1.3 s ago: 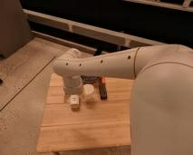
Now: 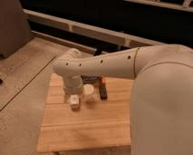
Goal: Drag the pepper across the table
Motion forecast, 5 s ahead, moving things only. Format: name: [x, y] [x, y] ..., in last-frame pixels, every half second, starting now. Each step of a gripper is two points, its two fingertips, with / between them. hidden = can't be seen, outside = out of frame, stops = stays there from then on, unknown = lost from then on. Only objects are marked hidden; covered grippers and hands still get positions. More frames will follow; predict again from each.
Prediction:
robot's right gripper: [68, 103]/[87, 101] [68, 103]/[87, 101] [68, 103]/[87, 100] [78, 86]/[96, 82] [89, 77]/[106, 77] [101, 72]/[118, 72] [102, 71]/[119, 72] [105, 66]/[122, 65] [108, 67]/[123, 67] [109, 70]/[124, 69] [110, 75]/[124, 73]

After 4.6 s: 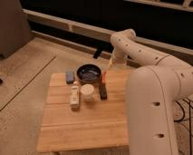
orange-red chili pepper: [103, 78] [103, 78] [103, 78] [103, 78] [103, 78] [103, 78] [103, 78] [104, 77] [106, 76] [109, 75] [110, 74]
robot's right gripper: [109, 71]/[124, 70] [110, 76]/[124, 74] [106, 80]/[119, 77] [103, 81]/[115, 79] [101, 81]/[114, 79] [103, 82]/[116, 79] [100, 83]/[112, 80] [103, 83]/[112, 81] [108, 81]/[108, 81] [110, 78]/[111, 78] [110, 77]/[111, 76]

